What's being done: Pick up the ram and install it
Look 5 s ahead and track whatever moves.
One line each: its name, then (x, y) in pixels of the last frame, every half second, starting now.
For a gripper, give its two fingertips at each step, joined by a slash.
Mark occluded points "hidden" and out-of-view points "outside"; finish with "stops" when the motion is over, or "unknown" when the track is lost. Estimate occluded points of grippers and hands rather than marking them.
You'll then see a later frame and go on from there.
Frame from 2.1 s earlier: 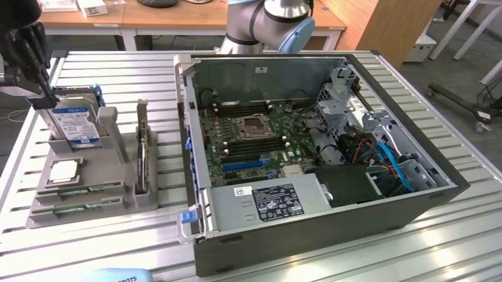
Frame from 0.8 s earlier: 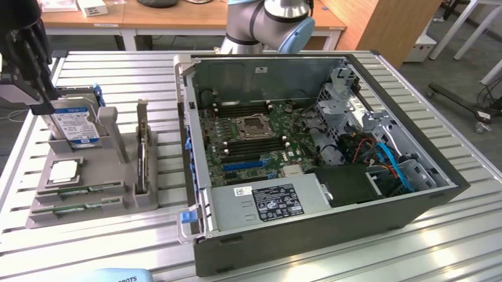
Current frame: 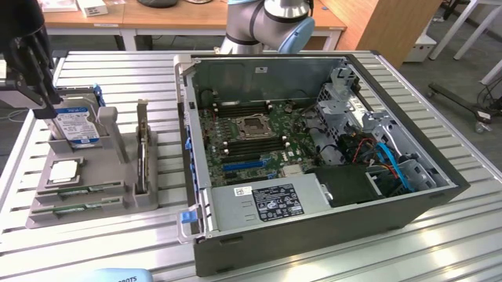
gripper: (52, 104)/(48, 116) (54, 106)/(50, 119) (55, 109)/(52, 121) (56, 111)/(53, 123) (57, 112)/(53, 125) (57, 112)/(54, 125) (58, 114)/(55, 127) (60, 118)/(57, 130) (64, 125)/(61, 137) (65, 127)/(62, 139) (66, 129)/(63, 141)

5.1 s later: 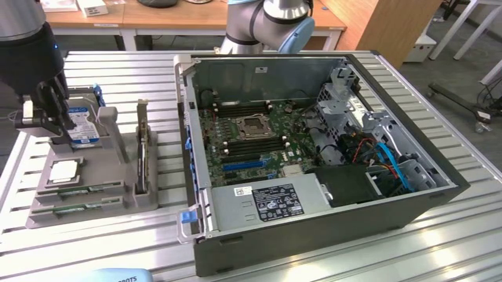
gripper: (66, 130)/(64, 142) (67, 131)/(65, 143) (68, 133)/(65, 145) (69, 134)/(66, 146) (70, 136)/(68, 148) (71, 138)/(69, 150) (72, 139)/(69, 151) (72, 139)/(69, 152) (71, 141)/(69, 153) stops

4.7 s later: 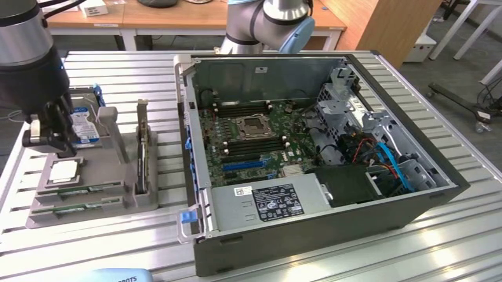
gripper: (71, 143)/(68, 155) (70, 145)/(68, 158) (70, 148)/(67, 160) (69, 151)/(66, 164) (68, 155)/(65, 168) (67, 158)/(64, 172) (67, 159)/(65, 172) (69, 162)/(67, 175) (71, 165)/(69, 178) (72, 166)/(69, 179) (71, 169)/(69, 182)

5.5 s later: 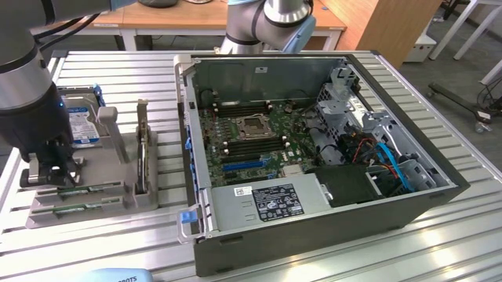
gripper: (71, 172)/(68, 186) (71, 173)/(68, 187) (72, 175)/(69, 189) (73, 177)/(70, 191) (73, 180)/(71, 193) (74, 182)/(72, 195) (75, 184)/(73, 197) (76, 186)/(74, 199) (78, 187)/(75, 201) stops

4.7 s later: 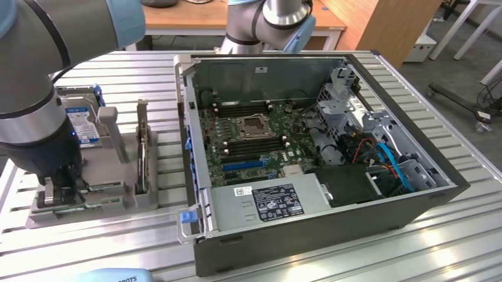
gripper: (79, 190)/(77, 203) (80, 191)/(78, 204) (81, 193)/(79, 206) (82, 195)/(81, 208) (83, 197)/(82, 210) (84, 197)/(82, 211) (85, 197)/(84, 210) (89, 197)/(87, 210) stops

